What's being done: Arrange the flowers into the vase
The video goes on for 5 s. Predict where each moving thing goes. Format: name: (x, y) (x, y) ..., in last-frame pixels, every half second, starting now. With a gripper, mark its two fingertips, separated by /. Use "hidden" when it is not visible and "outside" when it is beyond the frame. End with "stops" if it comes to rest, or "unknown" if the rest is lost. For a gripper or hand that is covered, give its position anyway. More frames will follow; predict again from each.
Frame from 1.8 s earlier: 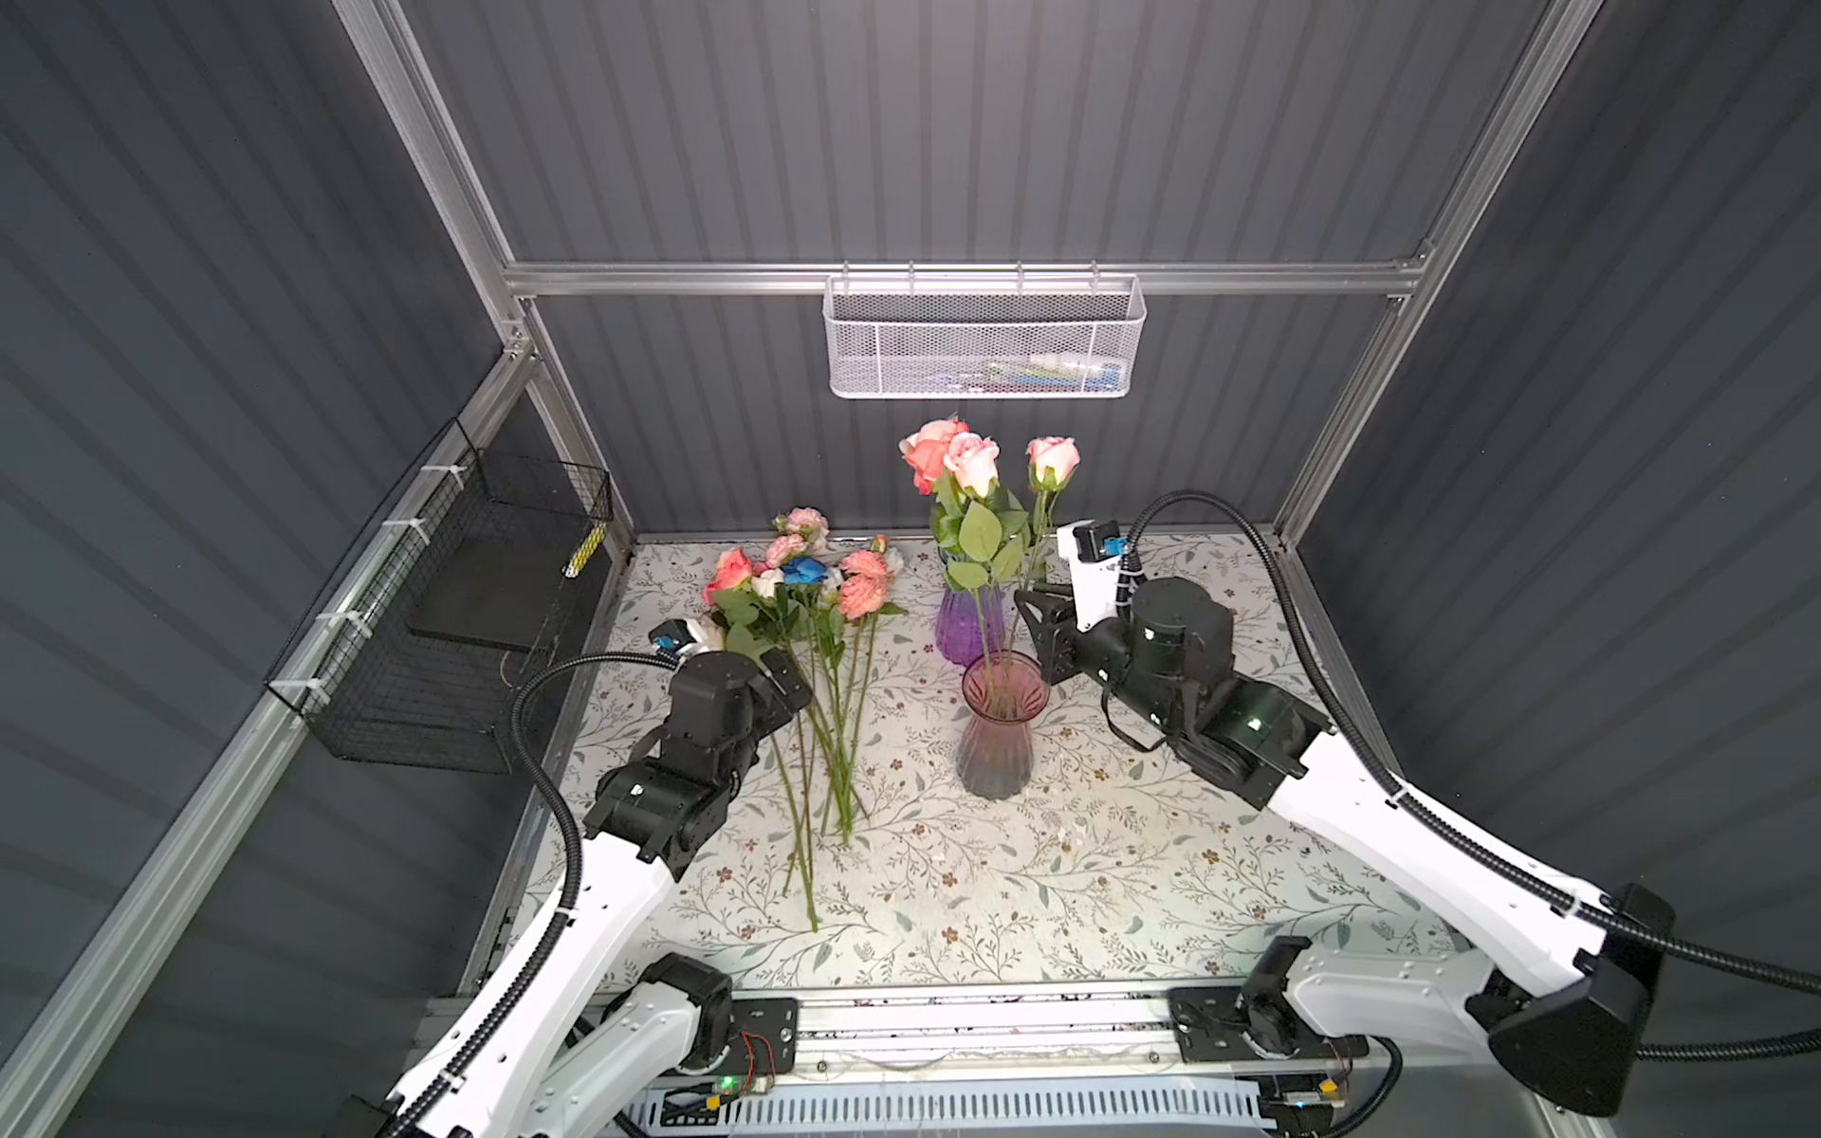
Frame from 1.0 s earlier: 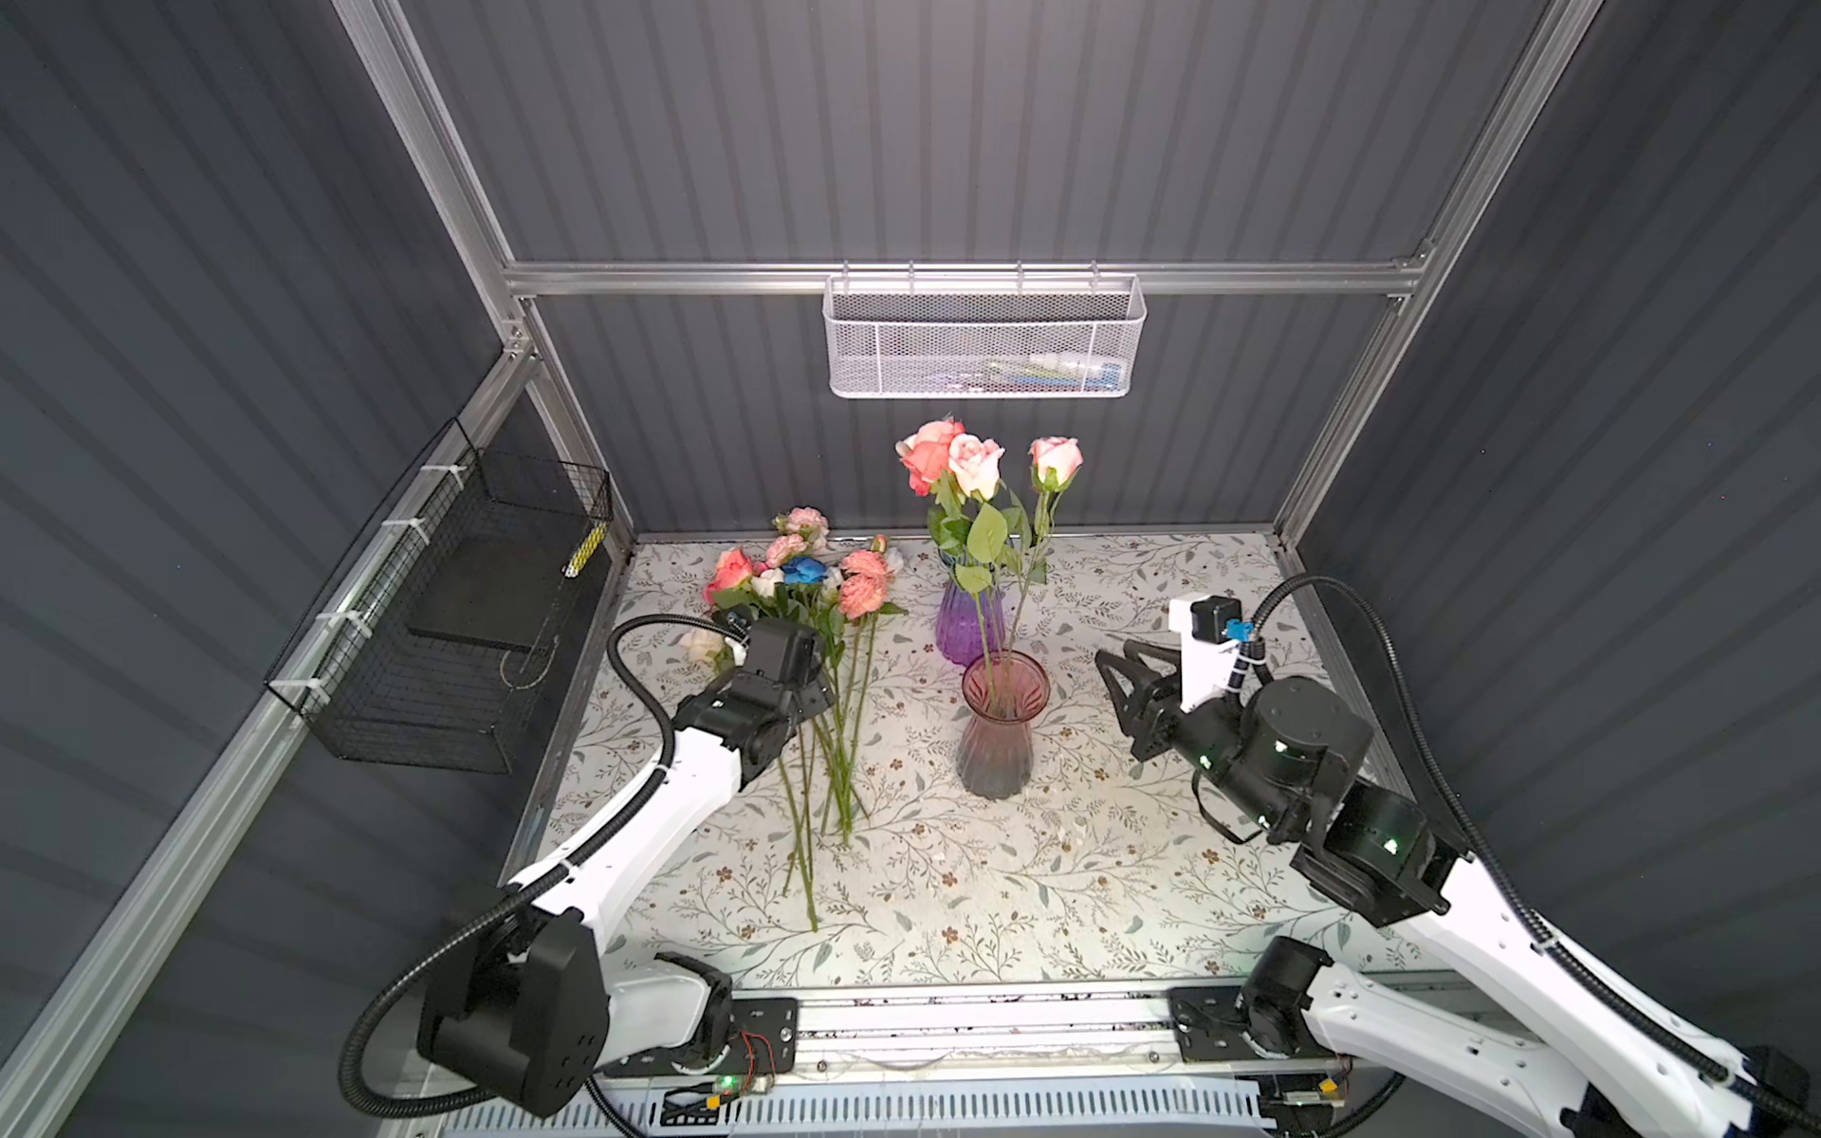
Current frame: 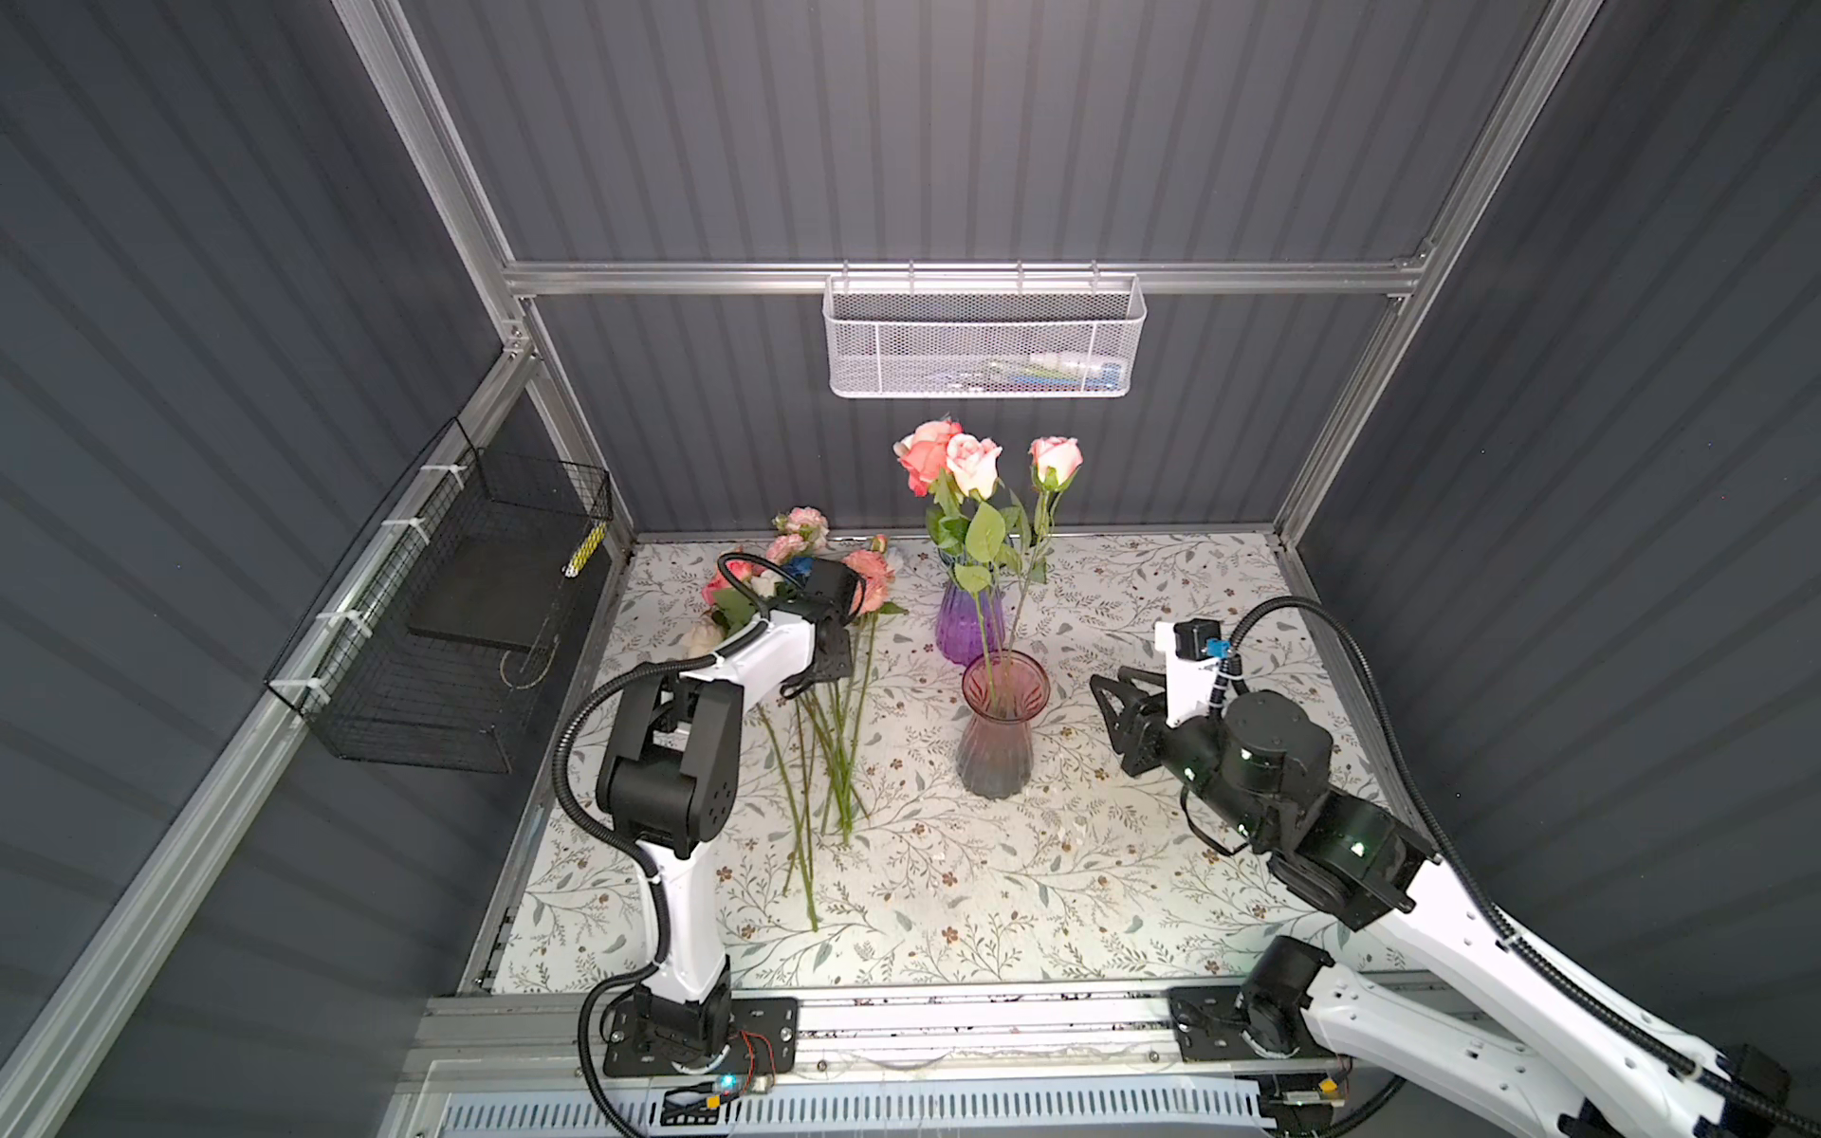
blue rose: (819, 660) (819, 660) (819, 626) (803, 543) (794, 507) (814, 524) (828, 533) (888, 459) (959, 364) (1019, 427) (1044, 535)
robot's left gripper: (802, 667)/(820, 666) (816, 670)/(820, 669) (825, 634)/(827, 633) (805, 543)/(807, 543) (824, 524)/(826, 524) (852, 570)/(854, 571) (833, 577)/(857, 583) (689, 614)/(762, 602) (664, 679)/(739, 643) (669, 681)/(743, 644) (694, 681)/(765, 644)
robot's right gripper: (1093, 679)/(1118, 672) (1091, 675)/(1116, 668) (1089, 677)/(1112, 671) (1087, 658)/(1113, 652) (967, 639)/(994, 620) (849, 644)/(878, 623) (845, 642)/(846, 641) (872, 621)/(873, 620) (957, 512)/(958, 510) (1008, 538)/(1011, 537) (1015, 610)/(1029, 606)

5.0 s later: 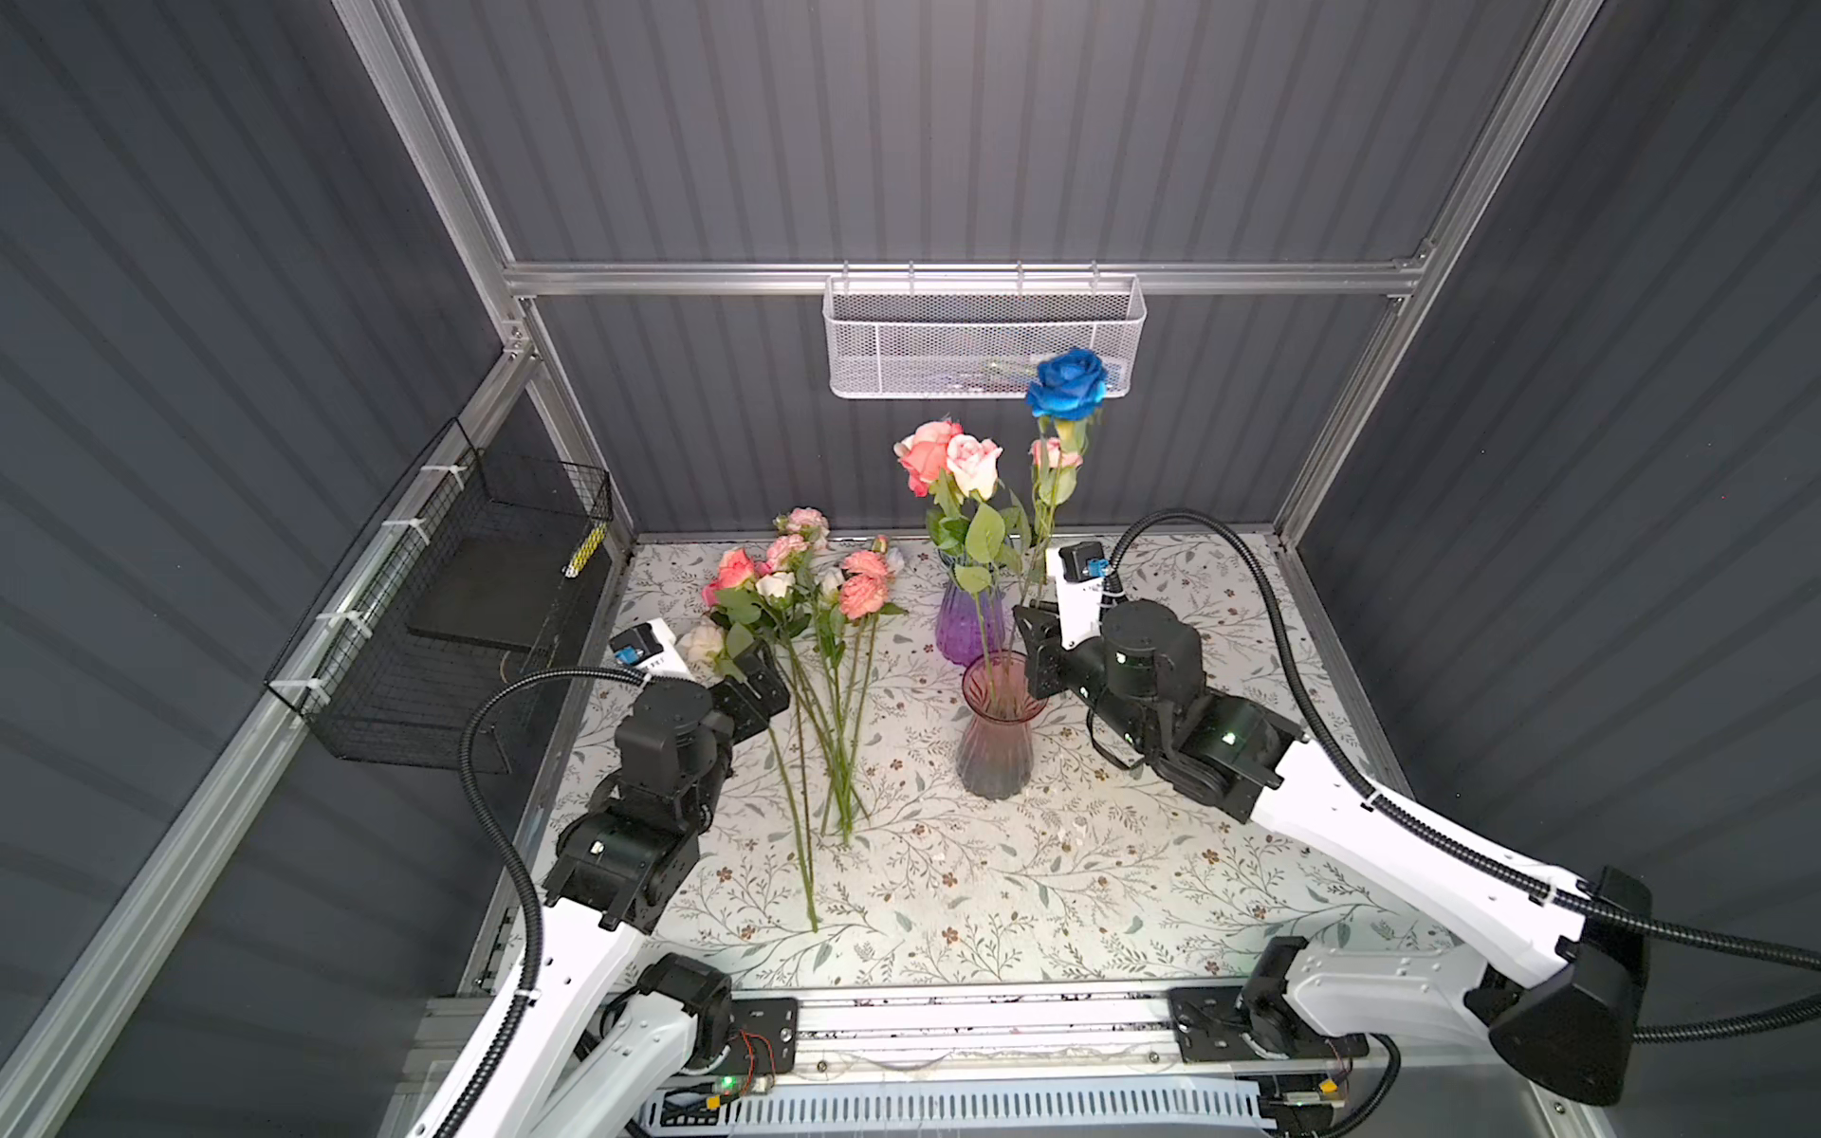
white rose: (802, 683) (802, 683) (802, 683) (802, 683) (800, 683) (798, 683) (798, 673) (798, 616) (822, 568) (865, 559) (858, 561)
robot's left gripper: (694, 681)/(765, 644) (719, 677)/(786, 640) (740, 687)/(807, 654) (765, 688)/(804, 675) (785, 701)/(810, 697) (791, 713)/(802, 711) (798, 715)/(801, 714) (805, 636)/(808, 635) (831, 602)/(833, 602) (878, 611)/(880, 612) (873, 629)/(875, 630)
robot's right gripper: (1015, 610)/(1029, 606) (1012, 623)/(1028, 618) (1076, 652)/(1099, 645) (1097, 691)/(1120, 687) (1091, 702)/(1114, 699) (1091, 703)/(1113, 701) (1089, 704)/(1113, 702) (1096, 687)/(1120, 684) (1028, 671)/(1056, 656) (890, 690)/(921, 667) (860, 674)/(872, 666)

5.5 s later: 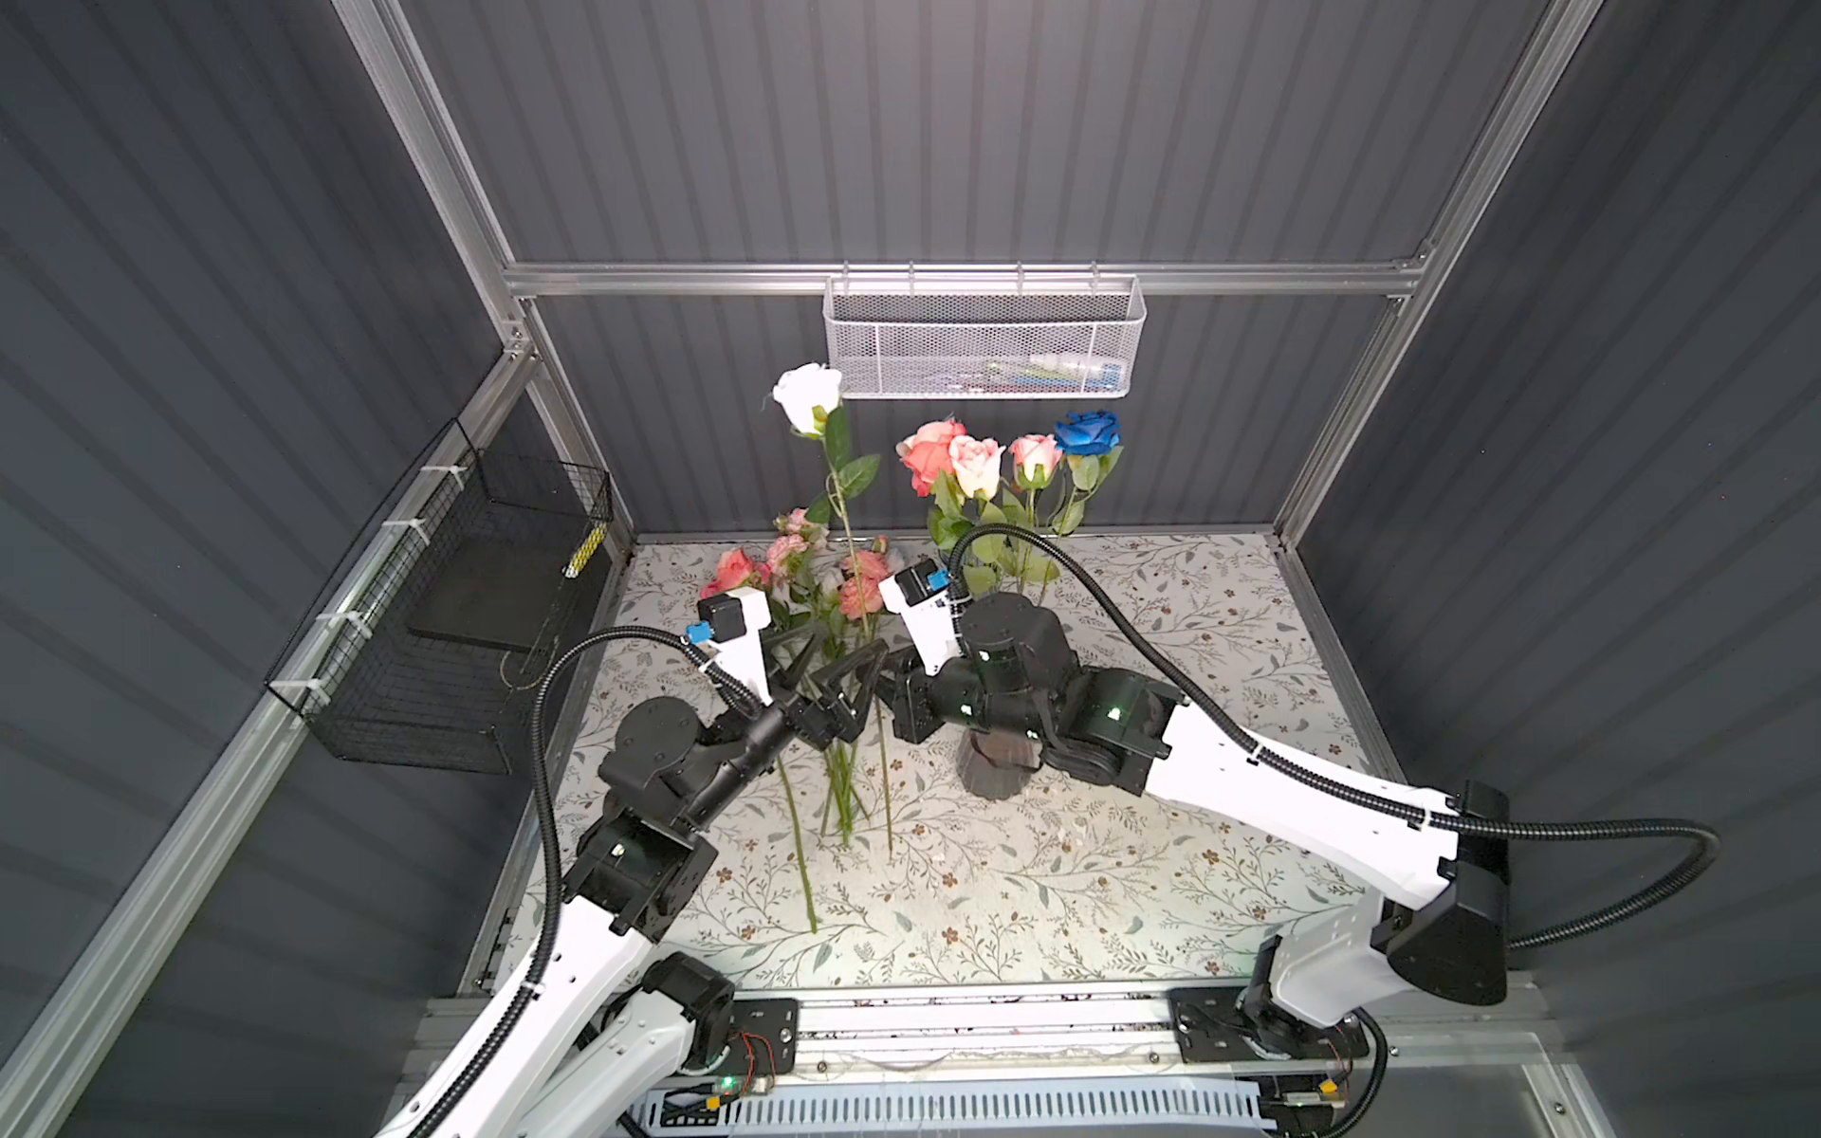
white rose: (851, 563) (868, 535) (879, 484) (1050, 404) (1043, 448) (1019, 521) (1024, 569) stops
robot's left gripper: (827, 623)/(883, 644) (718, 695)/(785, 676) (735, 775)/(799, 734) (733, 788)/(790, 741) (744, 789)/(801, 741) (748, 787)/(805, 740) (762, 767)/(820, 723) (767, 691)/(815, 670) (759, 701)/(791, 688) (761, 729)/(775, 724) (760, 721)/(762, 721)
robot's right gripper: (857, 673)/(860, 672) (877, 655)/(879, 653) (892, 611)/(895, 609) (1024, 550)/(1026, 548) (1031, 538)/(1033, 537) (1007, 615)/(1019, 611) (1027, 634)/(1047, 627) (1101, 691)/(1125, 687) (1103, 699)/(1128, 697) stops

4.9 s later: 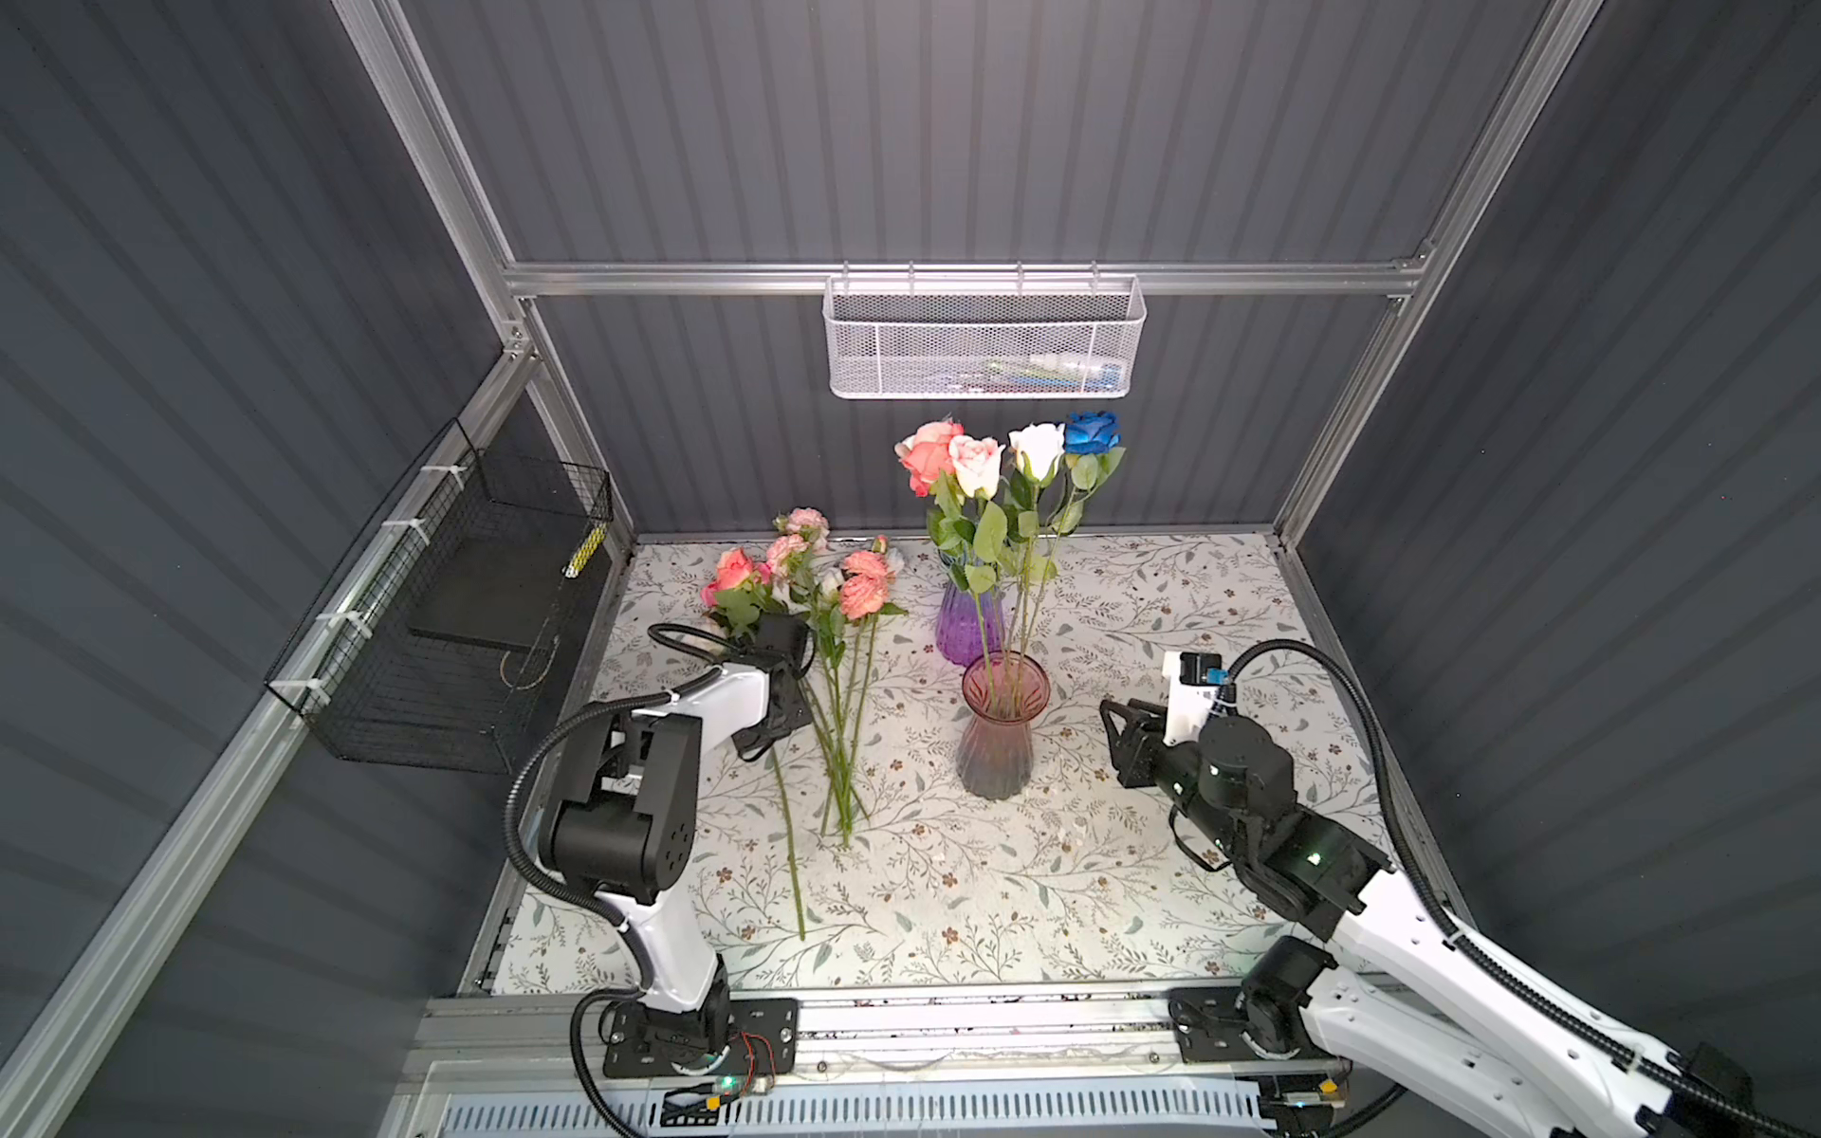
cream rose: (757, 745) (767, 664) (819, 576) (878, 499) (950, 387) (1049, 392) (1042, 516) (1036, 569) stops
robot's left gripper: (765, 726)/(766, 725) (748, 663)/(750, 662) (828, 590)/(830, 590) (891, 550)/(893, 550) (965, 466)/(967, 467) (1054, 456)/(1057, 457) (1026, 580)/(1039, 587) (966, 578)/(1012, 605) (805, 695)/(875, 688) (786, 734)/(860, 716) (743, 761)/(813, 730)
robot's right gripper: (1103, 704)/(1128, 703) (1094, 681)/(1118, 679) (1064, 651)/(1088, 644) (1010, 643)/(1038, 626) (1064, 633)/(1097, 621) (1112, 637)/(1146, 630) (1111, 642)/(1147, 636) (1094, 646)/(1130, 640) (1096, 645)/(1137, 645) (1085, 652)/(1125, 655) (1044, 649)/(1077, 650)

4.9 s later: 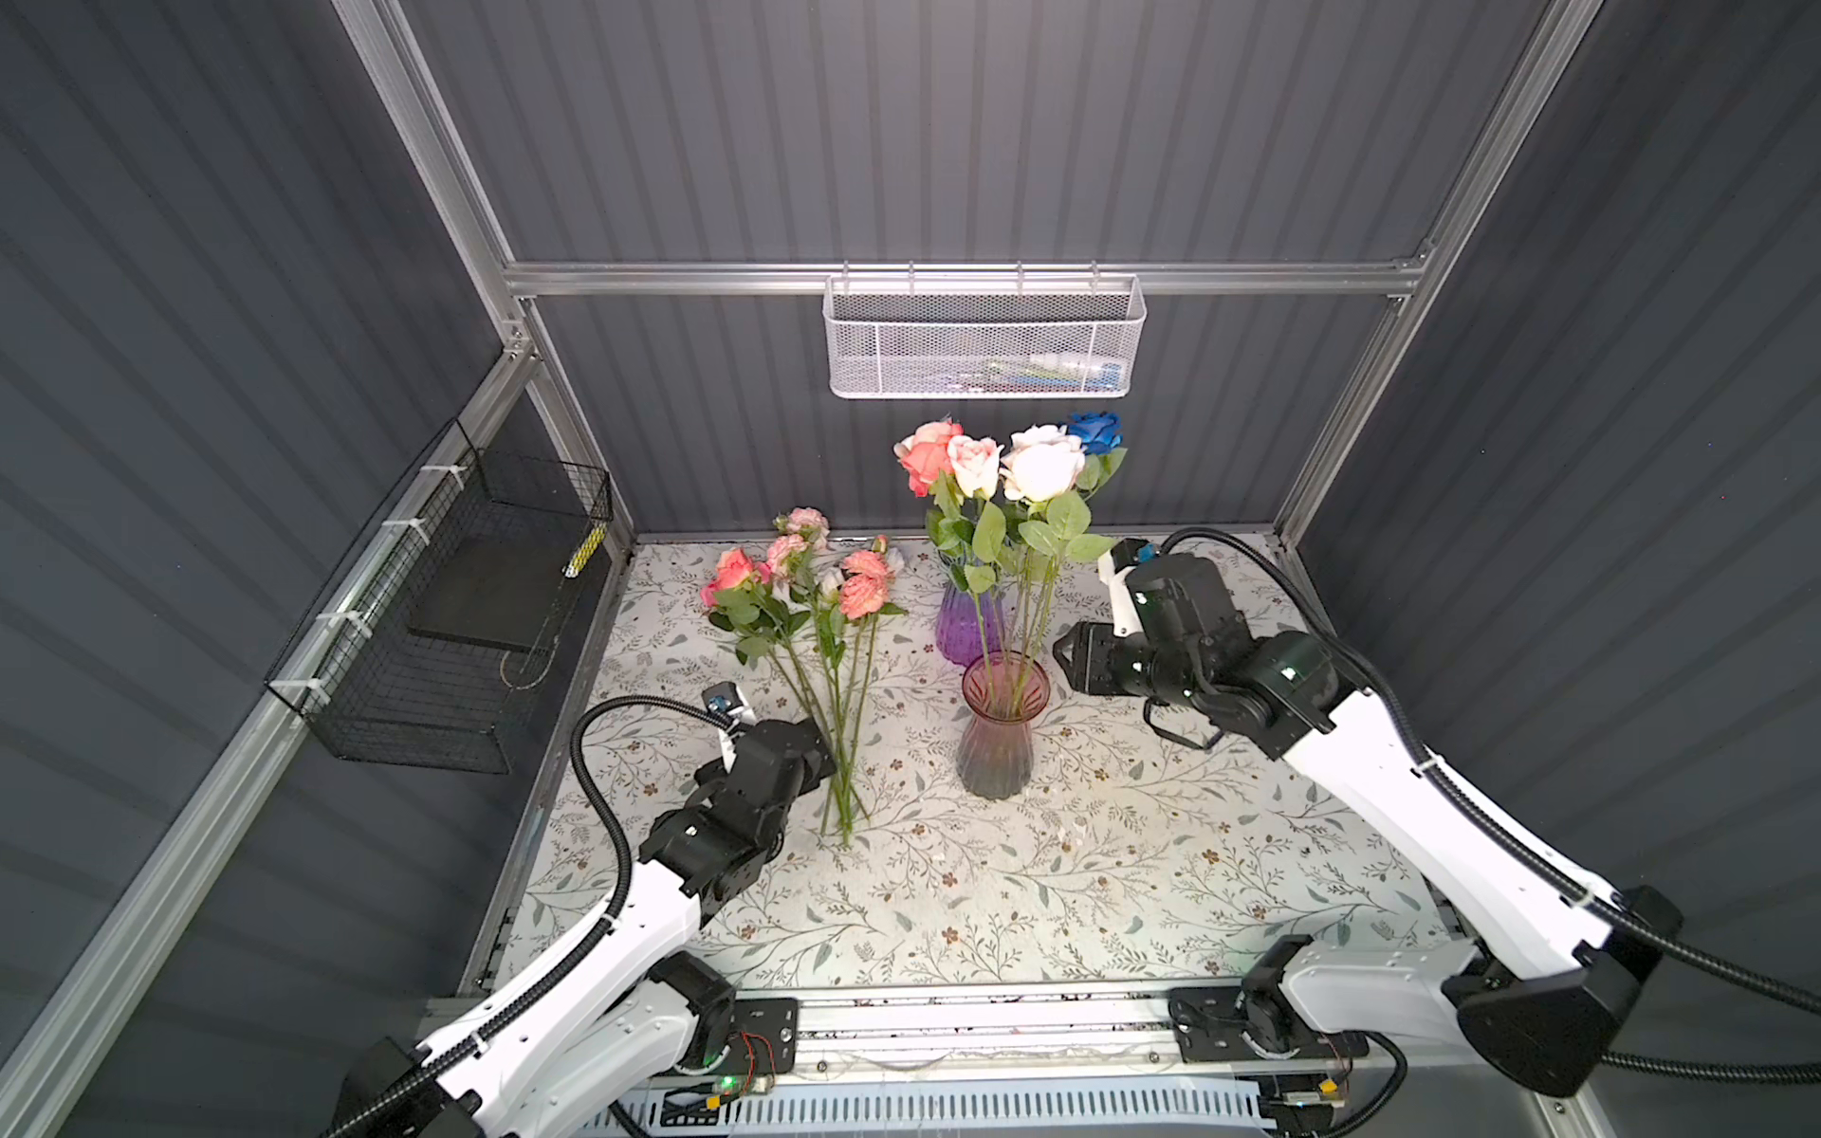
blue rose: (1056, 555) (1056, 555) (1053, 555) (1036, 549) (1102, 524) (1169, 504) (1164, 475) stops
white rose: (1024, 569) (1024, 569) (1024, 569) (1010, 569) (1076, 541) (1141, 509) (1135, 481) stops
cream rose: (1036, 569) (1036, 569) (1036, 569) (1030, 578) (1091, 547) (1147, 518) (1144, 486) stops
smoky red glass vase: (999, 725) (999, 725) (999, 725) (1002, 728) (1055, 693) (1090, 652) (1087, 620) stops
robot's left gripper: (740, 755)/(811, 724) (743, 761)/(814, 731) (742, 767)/(813, 737) (741, 767)/(811, 736) (739, 763)/(810, 734) (739, 751)/(812, 722) (739, 748)/(812, 720) (758, 724)/(832, 700) (811, 638)/(886, 620) (824, 609)/(897, 591) (837, 586)/(910, 571)
robot's right gripper: (1055, 650)/(1088, 652) (1025, 676)/(1051, 678) (1023, 690)/(1037, 691) (1027, 689)/(1033, 689) (1069, 662)/(1075, 663) (1121, 619)/(1127, 622) (1117, 585)/(1122, 587) (1111, 567)/(1131, 577) (1144, 591)/(1174, 605) (1143, 596)/(1173, 612) (1122, 604)/(1151, 619)

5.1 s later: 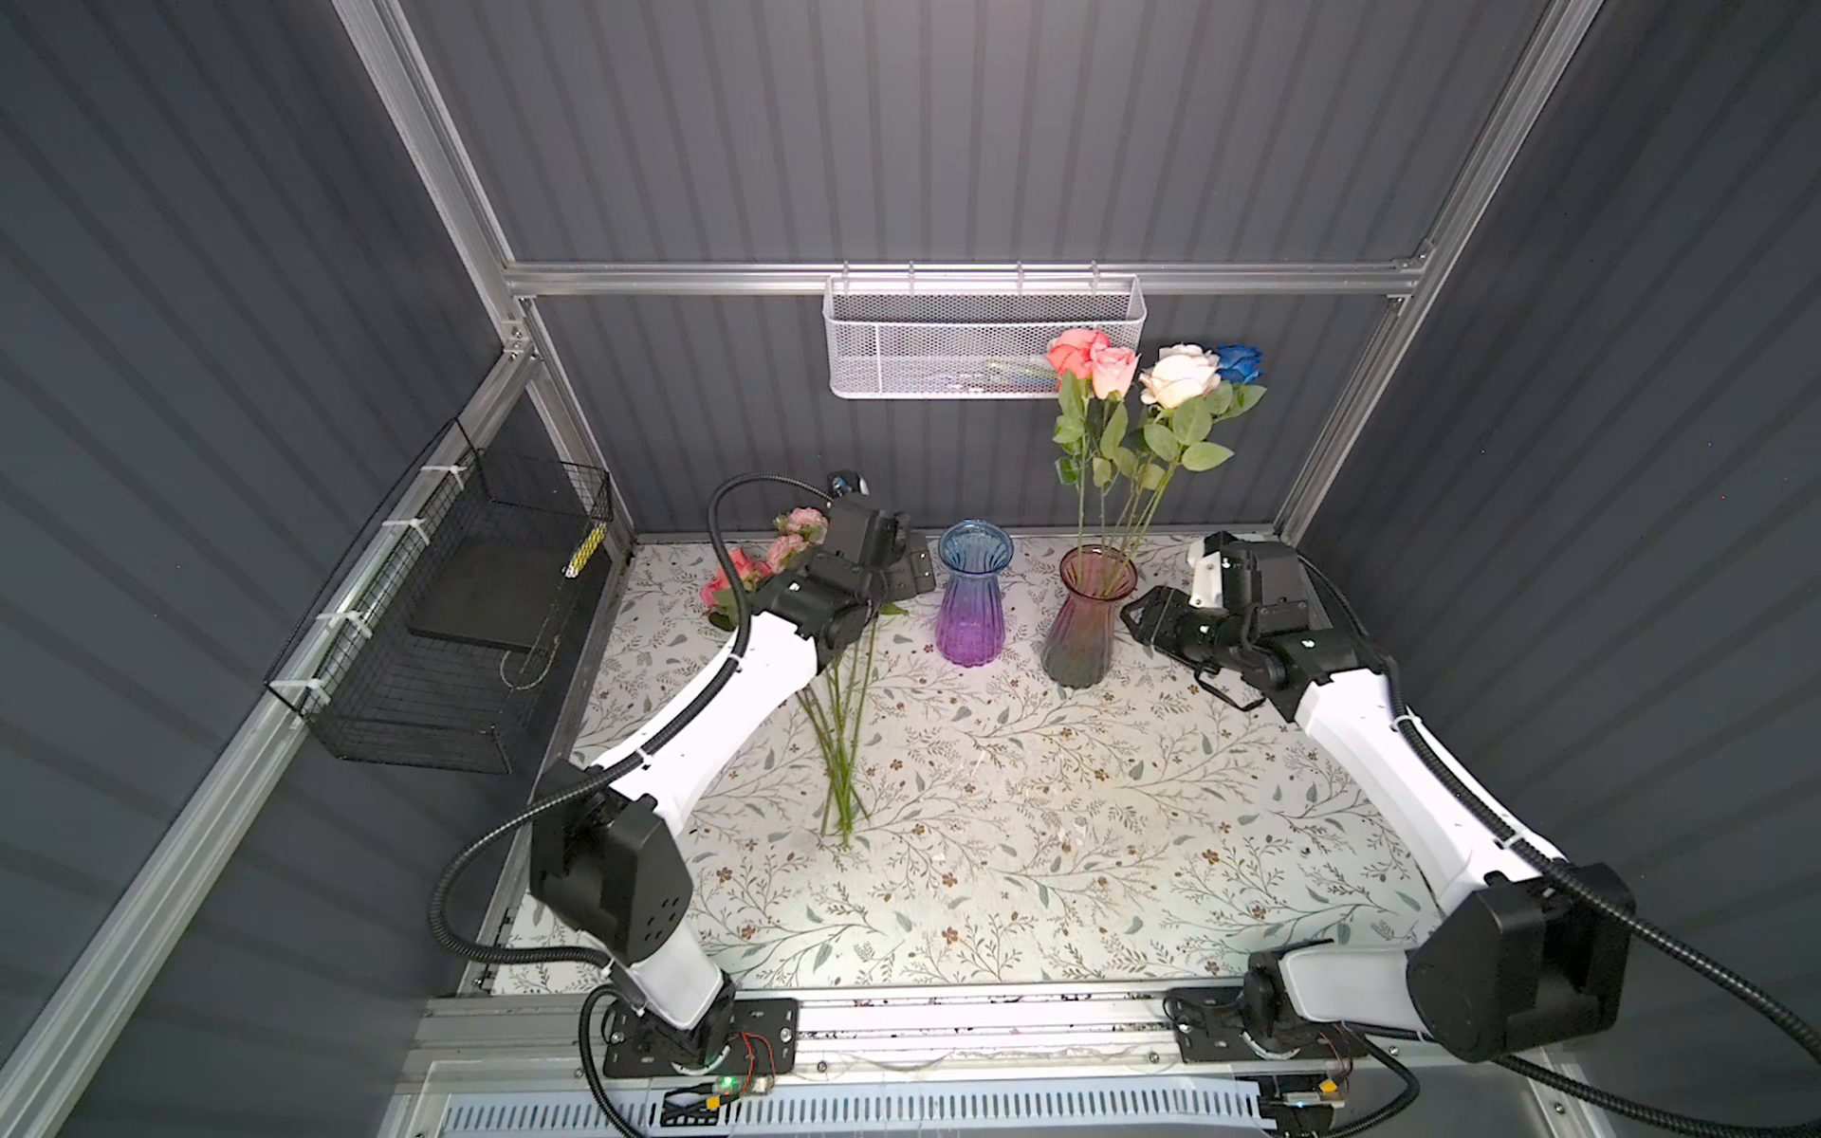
blue and purple glass vase: (970, 595) (970, 595) (970, 595) (970, 601) (967, 605) (953, 605) (956, 648) (962, 697) (965, 717) stops
robot's left gripper: (844, 564)/(915, 549) (893, 535)/(951, 527) (921, 556)/(965, 551) (935, 562)/(964, 559) (935, 567)/(952, 565) (931, 577)/(939, 576) (932, 637)/(939, 636) (951, 681)/(960, 682) (894, 620)/(948, 627) (774, 682)/(805, 675) (803, 684)/(821, 679)
robot's right gripper: (1122, 613)/(1151, 628) (1130, 629)/(1161, 645) (1126, 627)/(1158, 642) (1124, 636)/(1155, 652) (1129, 636)/(1160, 651) (1138, 640)/(1170, 655) (1150, 642)/(1182, 657) (1156, 655)/(1188, 670) (1165, 648)/(1199, 662) (1118, 683)/(1133, 684) (1105, 686)/(1117, 688)

